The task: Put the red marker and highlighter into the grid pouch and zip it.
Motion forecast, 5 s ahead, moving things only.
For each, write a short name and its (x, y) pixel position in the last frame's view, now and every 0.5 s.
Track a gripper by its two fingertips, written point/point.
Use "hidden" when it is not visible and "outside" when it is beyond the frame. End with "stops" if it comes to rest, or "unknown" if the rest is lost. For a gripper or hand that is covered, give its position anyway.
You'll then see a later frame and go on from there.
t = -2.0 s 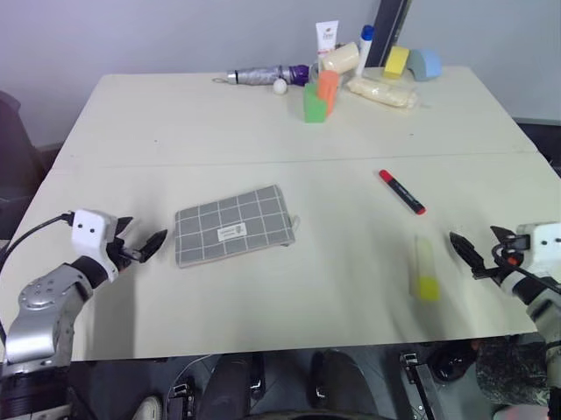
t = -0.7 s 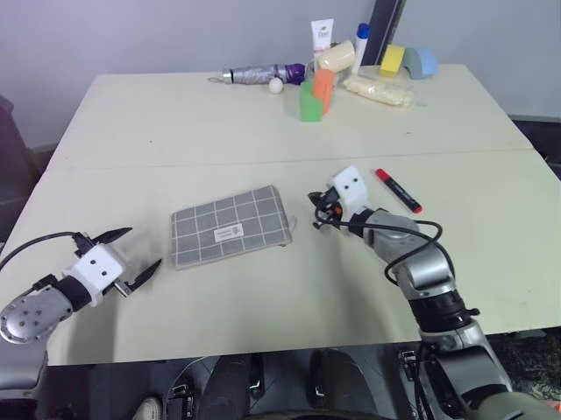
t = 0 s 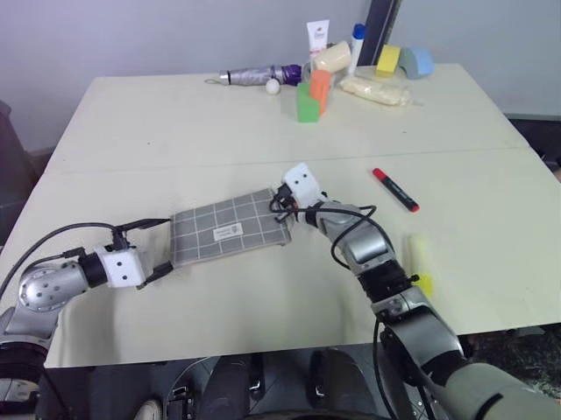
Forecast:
grey grid pouch: (229, 228) (219, 234) (224, 222) (271, 179) (284, 180) (286, 182) (289, 187) (299, 185) (309, 183) (307, 179) (298, 180)
left gripper: (174, 266)/(171, 220) (185, 274)/(188, 234) (195, 255)/(204, 242) (251, 199)/(247, 199) (264, 200)/(260, 200) (265, 201)/(261, 201) (276, 211)/(273, 211) (282, 208)/(279, 208) (288, 205)/(285, 204) (282, 200)/(279, 197) (270, 198)/(267, 193)
right gripper: (273, 202)/(278, 198) (262, 207)/(266, 203) (273, 199)/(280, 192) (334, 161)/(360, 145) (310, 171)/(340, 154) (321, 167)/(327, 164) (305, 191)/(309, 186) (310, 208)/(320, 190) (316, 224)/(330, 193) (355, 218)/(376, 192) (393, 206)/(412, 192)

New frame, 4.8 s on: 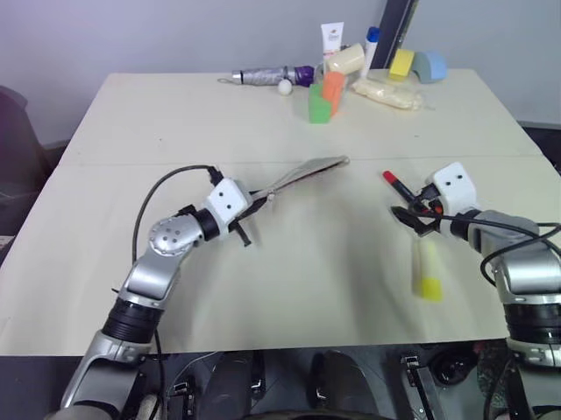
grey grid pouch: (296, 179) (300, 180) (302, 181) (303, 182) (303, 183) (304, 185) (311, 198) (319, 205) (330, 202) (344, 198) (345, 198)
red and black marker: (406, 192) (406, 192) (391, 194) (376, 197) (377, 189) (374, 194) (355, 206) hidden hidden hidden hidden
yellow highlighter: (430, 270) (430, 270) (430, 270) (430, 270) (430, 270) (430, 270) (430, 270) (431, 270) (433, 272) (436, 273) (426, 248)
left gripper: (268, 197)/(266, 192) (273, 199)/(270, 194) (275, 202)/(272, 199) (277, 205)/(273, 203) (277, 207)/(273, 205) (278, 208)/(274, 207) (284, 218)/(281, 214) (292, 227)/(290, 221) (302, 225)/(300, 219) (313, 219)/(311, 214) (315, 217)/(312, 213)
right gripper: (390, 207)/(412, 192) (398, 205)/(412, 192) (391, 208)/(402, 196) (383, 211)/(392, 200) (383, 203)/(393, 192) (381, 207)/(390, 196) (366, 217)/(373, 206) (350, 230)/(351, 207) (367, 250)/(376, 226) (403, 275)/(430, 262) (413, 257)/(434, 246)

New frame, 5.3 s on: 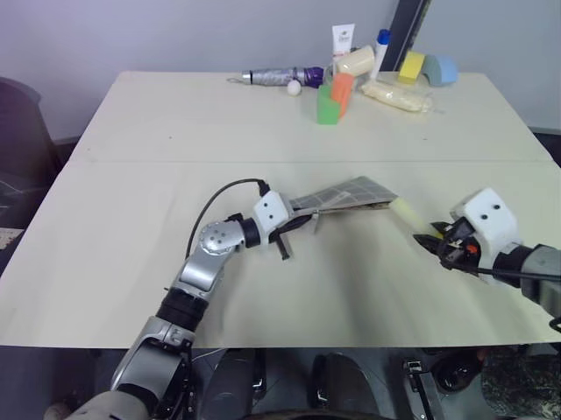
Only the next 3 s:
grey grid pouch: (343, 198) (345, 196) (345, 218) (340, 225) (350, 204) (353, 174) (351, 171)
yellow highlighter: (416, 221) (404, 221) (381, 238) (361, 240) (359, 214) hidden hidden
left gripper: (312, 215)/(309, 212) (313, 213)/(310, 210) (316, 230)/(317, 224) (316, 240)/(320, 231) (317, 213)/(315, 207) (324, 185)/(321, 183) (325, 183)/(322, 182)
right gripper: (413, 235)/(430, 223) (400, 233)/(415, 220) (378, 249)/(391, 233) (353, 255)/(367, 230) (366, 220)/(386, 187) (322, 207)/(342, 191) (321, 193)/(327, 190)

